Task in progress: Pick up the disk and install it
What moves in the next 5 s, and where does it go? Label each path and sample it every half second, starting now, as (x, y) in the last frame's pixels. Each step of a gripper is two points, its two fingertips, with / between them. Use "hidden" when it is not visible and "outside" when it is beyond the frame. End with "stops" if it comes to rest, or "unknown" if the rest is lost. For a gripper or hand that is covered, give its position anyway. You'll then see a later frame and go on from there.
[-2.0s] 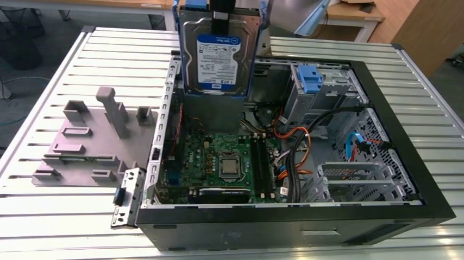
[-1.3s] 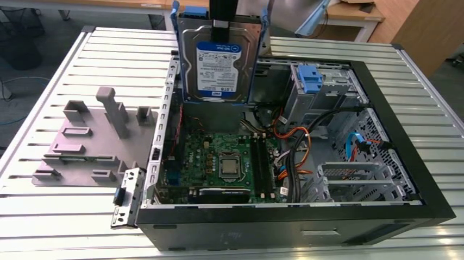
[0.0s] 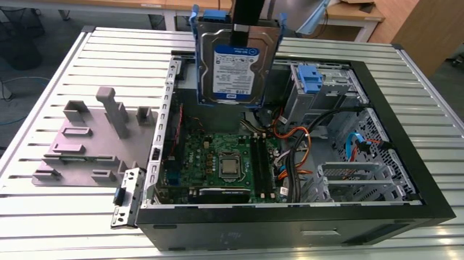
hard drive in blue caddy: (236, 59) (247, 60) (258, 61) (266, 62) (270, 63) (272, 66) (274, 72) (275, 79) (277, 85) (279, 91) (280, 94)
gripper: (240, 34)/(240, 45) (251, 34)/(252, 45) (262, 35)/(263, 46) (271, 36)/(272, 47) (274, 36)/(276, 47) (276, 40)/(278, 51) (278, 47)/(280, 59) (280, 57)/(282, 70) (281, 61)/(284, 74) (283, 67)/(285, 81) (283, 68)/(286, 82)

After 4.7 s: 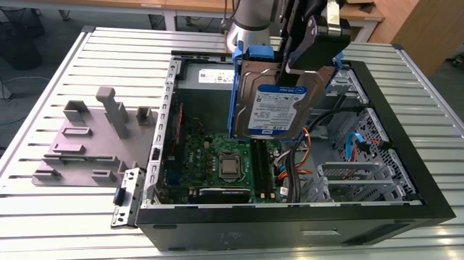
hard drive in blue caddy: (280, 94) (280, 95) (280, 96) (281, 97) (281, 97) (283, 97) (286, 97) stops
gripper: (283, 68)/(286, 82) (283, 69)/(286, 83) (283, 69)/(286, 84) (284, 71)/(286, 85) (284, 71)/(286, 86) (287, 71)/(290, 86) (290, 71)/(293, 86) stops

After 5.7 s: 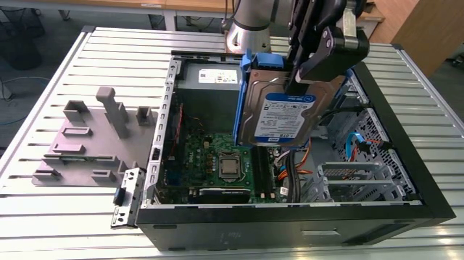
hard drive in blue caddy: (288, 102) (289, 105) (289, 108) (290, 112) (291, 115) (292, 119) (293, 124) (294, 128) (299, 128) (309, 129) (323, 129)
gripper: (291, 76)/(294, 91) (292, 77)/(295, 92) (292, 80)/(296, 95) (294, 83)/(297, 99) (295, 88)/(298, 104) (296, 92)/(300, 109) (298, 97)/(302, 115) (299, 101)/(303, 119) (303, 101)/(307, 119) (312, 101)/(317, 119) (326, 102)/(331, 119)

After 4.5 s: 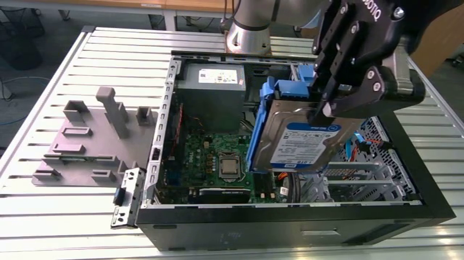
hard drive in blue caddy: (309, 129) (323, 129) (337, 129) (352, 130) (363, 130) (372, 130) (381, 131) (389, 131) (393, 131) (398, 131) (402, 131)
gripper: (312, 101)/(317, 119) (326, 102)/(331, 119) (341, 102)/(347, 120) (355, 102)/(362, 120) (371, 103)/(379, 120) (386, 103)/(395, 121) (397, 104)/(406, 121) (398, 104)/(407, 121) (398, 104)/(407, 121) (408, 104)/(418, 121) (408, 104)/(418, 121)

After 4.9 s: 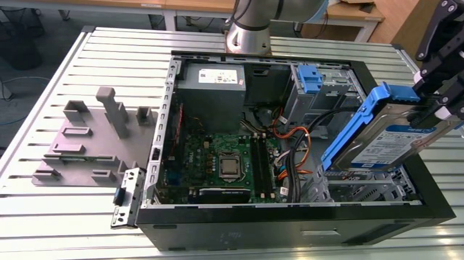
hard drive in blue caddy: (401, 131) (405, 131) (407, 133) (408, 134) (408, 136) (408, 137) (407, 138) (404, 140) (402, 141) (400, 142) (397, 145)
gripper: (408, 104)/(418, 121) (410, 104)/(420, 121) (416, 104)/(426, 122) (414, 107)/(424, 125) (412, 110)/(422, 127) (413, 111)/(423, 128) (413, 112)/(423, 129) (410, 115)/(420, 131) (408, 114)/(418, 131) stops

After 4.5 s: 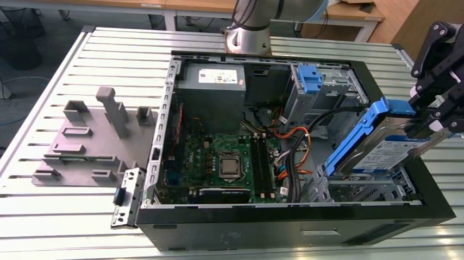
hard drive in blue caddy: (400, 142) (397, 145) (395, 147) (392, 149) (389, 151) (386, 154) (382, 157) (378, 161) (374, 164) (371, 166) (368, 169)
gripper: (406, 116)/(415, 132) (406, 116)/(415, 132) (403, 118)/(412, 135) (399, 123)/(408, 139) (395, 128)/(403, 144) (391, 132)/(399, 148) (387, 136)/(395, 151) (384, 140)/(391, 155) (380, 143)/(387, 159) (377, 147)/(383, 162) (374, 150)/(380, 165)

